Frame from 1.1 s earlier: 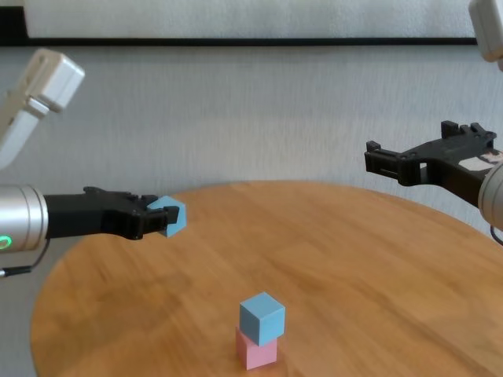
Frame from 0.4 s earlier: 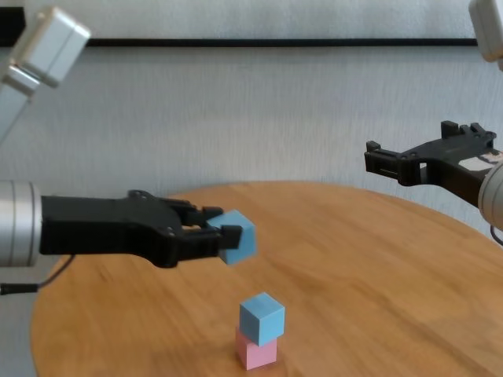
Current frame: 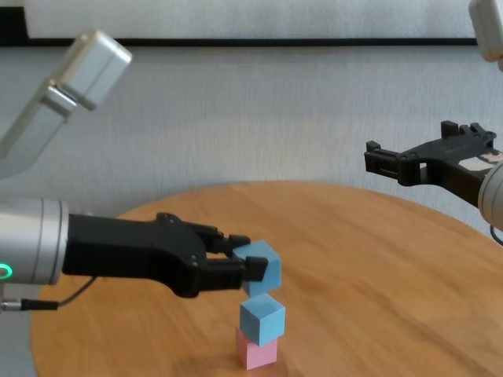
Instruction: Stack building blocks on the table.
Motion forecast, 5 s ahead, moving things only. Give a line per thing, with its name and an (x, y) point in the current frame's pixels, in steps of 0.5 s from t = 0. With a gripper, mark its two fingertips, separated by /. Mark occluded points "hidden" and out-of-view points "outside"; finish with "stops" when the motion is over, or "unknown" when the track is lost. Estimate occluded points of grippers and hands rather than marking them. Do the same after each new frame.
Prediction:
light blue cube: (258, 269) (258, 286) (259, 288) (260, 286) (258, 281) (257, 283) (256, 288) stops
robot's left gripper: (247, 238)/(261, 253) (252, 257)/(265, 273) (252, 259)/(265, 274) (254, 257)/(267, 273) (253, 255)/(266, 270) (253, 254)/(267, 271) (251, 249)/(272, 275) (249, 212)/(282, 240) (196, 148)/(239, 160) (143, 129)/(192, 135) (129, 135)/(179, 140)
robot's right gripper: (366, 146)/(433, 128) (366, 146)/(433, 128) (366, 146)/(433, 128) (366, 146)/(433, 128) (366, 146)/(433, 128) (366, 146)/(433, 128) (366, 146)/(433, 128) (366, 146)/(433, 128) (351, 144)/(417, 131) (346, 145)/(412, 133) (345, 154)/(412, 128)

